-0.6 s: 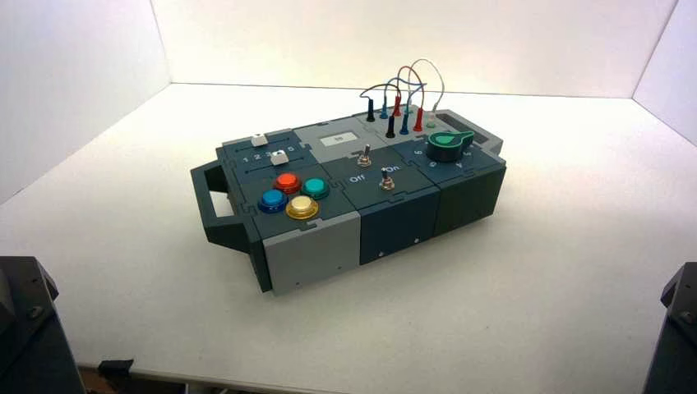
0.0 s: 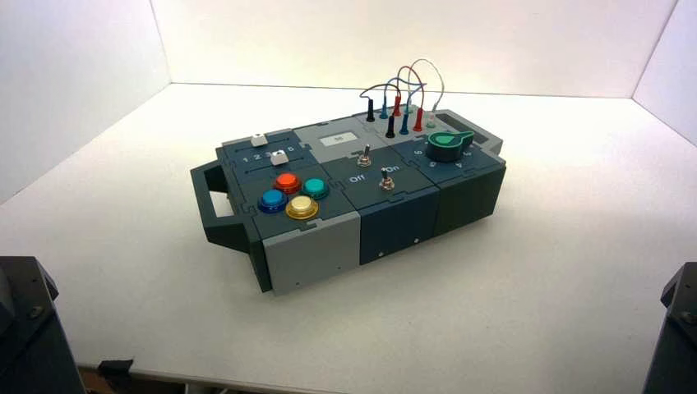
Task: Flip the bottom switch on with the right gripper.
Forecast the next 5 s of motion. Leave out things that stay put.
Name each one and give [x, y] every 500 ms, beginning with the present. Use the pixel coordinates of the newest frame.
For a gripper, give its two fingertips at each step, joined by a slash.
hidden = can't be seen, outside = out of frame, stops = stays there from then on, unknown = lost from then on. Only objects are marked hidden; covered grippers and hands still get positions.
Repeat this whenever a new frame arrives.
control box with buttons and handles: [353, 189] [353, 189] [353, 189] [353, 189] [353, 189] [353, 189] [357, 187] [368, 181] [376, 173] stops
metal toggle switch: [387, 180] [387, 180] [387, 180] [387, 180] [387, 180] [387, 180] [391, 178] [398, 172] [401, 165] [398, 162] [396, 161]
robot's left gripper: outside outside [137, 91]/[148, 90] [177, 135]/[177, 135] [204, 159]/[204, 159] [214, 184]/[214, 184] [220, 179]/[221, 179] [242, 166]/[243, 166] [261, 146]/[262, 146] [257, 141]/[257, 141] [232, 106]/[238, 106]

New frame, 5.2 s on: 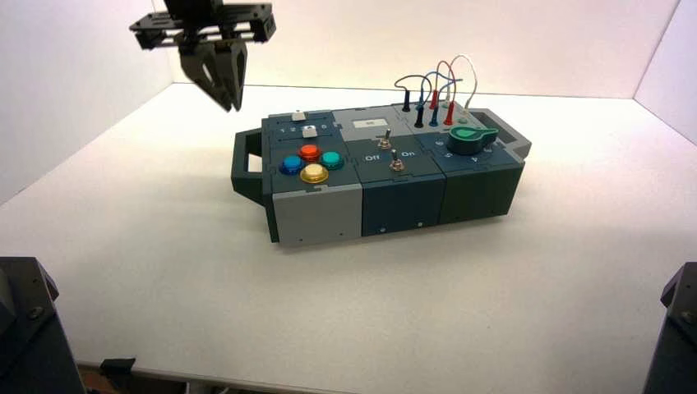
robot's left gripper: [218, 101]/[243, 100] [201, 137]/[258, 138] [208, 149]/[267, 150] [220, 157]/[263, 157] stops
robot's right gripper: outside outside outside outside outside/[510, 1] [447, 90]/[448, 90] [409, 123]/[409, 123] [389, 139]/[389, 139] [378, 154]/[378, 154] [384, 155]/[384, 155] [388, 154]/[388, 154]

